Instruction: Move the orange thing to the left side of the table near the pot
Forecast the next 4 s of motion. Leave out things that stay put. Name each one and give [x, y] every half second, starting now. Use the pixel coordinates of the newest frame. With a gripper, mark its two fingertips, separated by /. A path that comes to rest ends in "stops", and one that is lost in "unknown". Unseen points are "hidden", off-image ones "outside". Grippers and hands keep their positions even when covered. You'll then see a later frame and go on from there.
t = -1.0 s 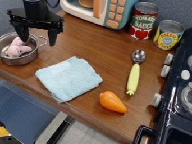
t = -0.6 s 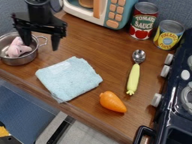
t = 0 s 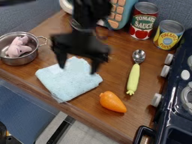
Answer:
orange toy carrot: [112, 102] [113, 102] [113, 104] [114, 105] [106, 82] [91, 46] [66, 27] [43, 25] [40, 28]
black robot gripper: [62, 68]/[93, 74] [88, 96]/[118, 98] [97, 105]/[123, 107] [102, 109]/[125, 110] [93, 86]/[116, 88] [79, 51]/[101, 53] [56, 33]/[74, 34] [35, 32]/[52, 32] [32, 35]/[48, 35]

